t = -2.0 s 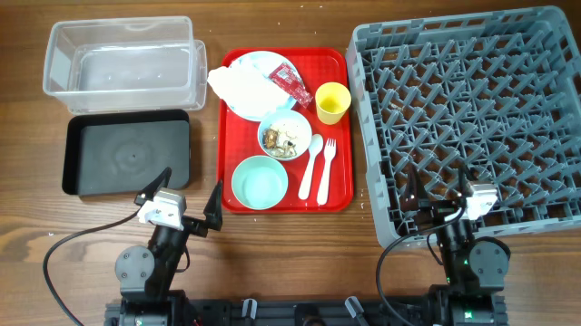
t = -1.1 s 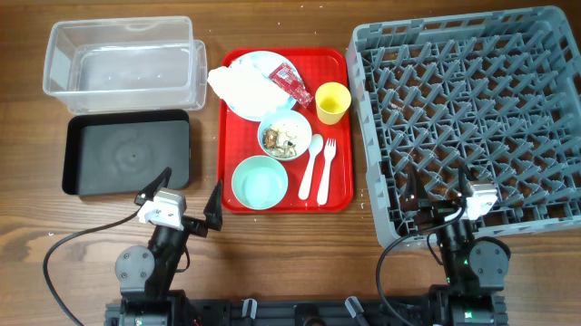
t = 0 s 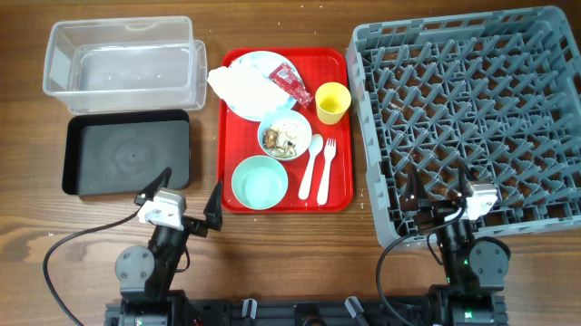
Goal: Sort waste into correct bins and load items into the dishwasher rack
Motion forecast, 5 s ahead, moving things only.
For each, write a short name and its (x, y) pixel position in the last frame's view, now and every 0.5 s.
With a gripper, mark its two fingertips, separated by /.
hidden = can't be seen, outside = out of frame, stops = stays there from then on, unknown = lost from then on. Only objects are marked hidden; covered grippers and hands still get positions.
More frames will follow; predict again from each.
large white napkin: (251, 89) (251, 89) (251, 89) (251, 89) (251, 89) (251, 89) (253, 90) (255, 88) (227, 69) (145, 71) (145, 71)
robot's left gripper: (170, 169)/(217, 181) (170, 169)/(217, 181) (171, 169)/(218, 181) (149, 103)/(204, 116) (236, 47)/(277, 58) (264, 19)/(309, 19) (255, 79)/(292, 68) (264, 88)/(278, 83) (220, 21)/(220, 21) (130, 45)/(164, 22) (229, 66)/(266, 62)
robot's right gripper: (413, 166)/(459, 164) (413, 166)/(459, 164) (411, 165)/(452, 161) (404, 94)/(451, 78) (403, 81)/(450, 73) (409, 89)/(457, 86) (401, 95)/(446, 97) stops

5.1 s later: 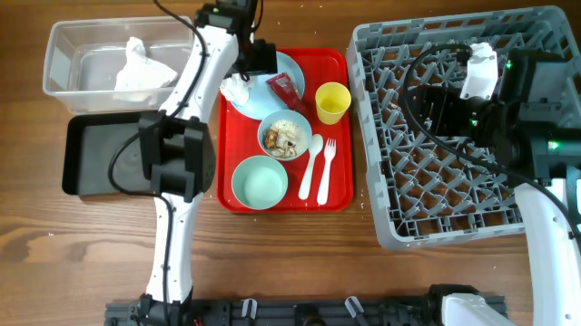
small crumpled white napkin: (236, 86) (236, 85) (189, 75) (148, 66) stops
yellow cup: (332, 102) (332, 102) (332, 102) (331, 101) (328, 98) (334, 108) (333, 101) (325, 67) (318, 32) (337, 42) (363, 33)
robot's left gripper: (234, 74)/(272, 71) (246, 72)/(246, 72) (154, 51)/(193, 35) (280, 92)/(319, 85) (285, 94)/(316, 87) (310, 93)/(332, 94) (326, 102)/(333, 104) (294, 31)/(294, 31) (312, 38)/(312, 38) (327, 64)/(327, 64) (325, 70)/(327, 60)
robot's right gripper: (401, 98)/(445, 100) (401, 98)/(445, 100) (401, 95)/(445, 97) (401, 97)/(445, 99) (400, 99)/(445, 101) (400, 99)/(445, 101) (400, 99)/(445, 102) (371, 78)/(399, 67) (337, 62)/(349, 23) (347, 50)/(363, 14) (338, 61)/(339, 38)

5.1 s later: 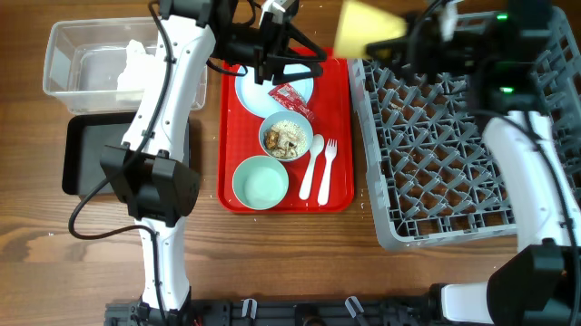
yellow cup: (369, 32) (434, 152) (414, 216) stops
light blue bowl: (285, 136) (285, 136) (285, 136) (285, 136) (285, 136) (285, 136) (283, 133) (195, 129) (160, 138) (141, 144) (128, 139)
rice and food scraps: (283, 139) (283, 139) (283, 139) (283, 139) (283, 139) (283, 139) (282, 138) (194, 131) (154, 140) (135, 161) (120, 172)
robot's left gripper: (322, 69)/(325, 57) (272, 67)/(286, 64) (264, 70)/(283, 71) (273, 69)/(293, 72) (276, 97)/(296, 97) (308, 123)/(320, 122) (308, 135)/(308, 135) (228, 93)/(228, 93) (181, 132)/(181, 132) (137, 129)/(137, 128) (106, 122)/(106, 122)
robot's right gripper: (364, 50)/(366, 32) (432, 152)/(461, 162) (404, 207)/(434, 218) (397, 125)/(440, 142) (357, 101)/(398, 110) (404, 100)/(447, 115) (403, 100)/(448, 115) (403, 100)/(448, 115) (403, 100)/(448, 115) (399, 100)/(443, 115) (398, 100)/(442, 115)

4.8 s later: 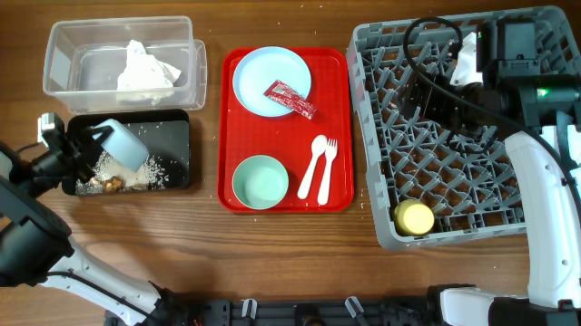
light blue bowl: (122, 144) (137, 132) (166, 112) (219, 121) (260, 130) (251, 130) (250, 130) (244, 130) (244, 130) (261, 121) (343, 71)
red wrapper: (290, 100) (290, 100) (290, 100) (290, 100) (290, 100) hidden (290, 100) hidden (176, 67) (181, 64) (181, 64)
robot's left gripper: (113, 130)/(113, 130) (128, 116)/(128, 116) (170, 101)/(170, 101) (280, 133)/(280, 133) (286, 132)/(287, 132) (286, 88)/(321, 88) (279, 103)/(304, 91) (282, 82)/(282, 82) (133, 70)/(166, 45) (91, 70)/(137, 39) (92, 73)/(139, 42)
robot's right gripper: (398, 100)/(442, 115) (398, 96)/(441, 111) (396, 102)/(443, 114) (396, 102)/(443, 113) (396, 102)/(443, 114) (396, 103)/(443, 114) (396, 103)/(443, 114) (396, 103)/(443, 114) (383, 83)/(428, 90) (254, 128)/(275, 126) (294, 106)/(295, 106)

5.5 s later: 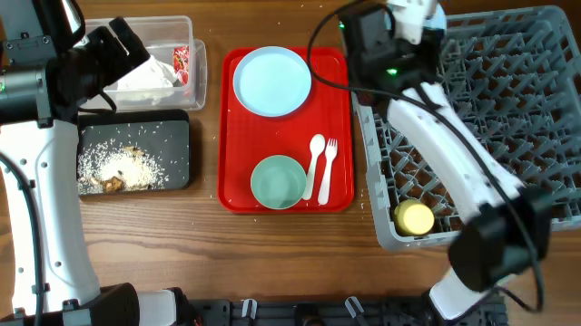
light blue bowl: (425, 22) (404, 46) (393, 60) (383, 73) stops
mint green bowl: (278, 182) (278, 182) (278, 182) (277, 182) (274, 179) hidden (438, 119) (431, 111) (435, 112) (424, 127) (401, 147)
robot's right gripper: (443, 34)/(443, 34) (422, 39)/(423, 39) (389, 58)/(415, 44) (298, 110)/(319, 101) (296, 173)/(297, 173) (475, 109)/(476, 109) (444, 110)/(444, 110) (441, 95)/(441, 95) (447, 92)/(447, 91) (421, 107)/(423, 104) (360, 137)/(385, 103)

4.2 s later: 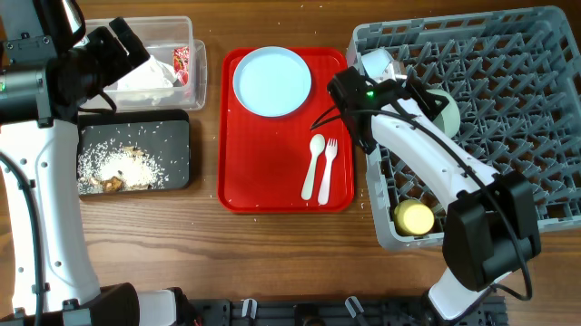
mint green bowl: (439, 114) (416, 134) (396, 151) stops
white plastic fork: (327, 171) (327, 171) (327, 171) (327, 171) (325, 171) (363, 134) (422, 125) (437, 154) hidden hidden hidden
white plastic spoon: (312, 166) (312, 166) (312, 166) (311, 166) (310, 166) (308, 165) (307, 165) (307, 165) (307, 165) (306, 166) (358, 148)
robot's right gripper: (446, 101)/(446, 100) (402, 119)/(412, 105) (301, 145)/(334, 114) (305, 152)/(331, 151) (324, 152)/(336, 153) (316, 141)/(325, 140) (443, 79)/(454, 76) (417, 116)/(452, 111) (288, 109)/(316, 106) (296, 144)/(317, 144) (308, 153)/(309, 153)

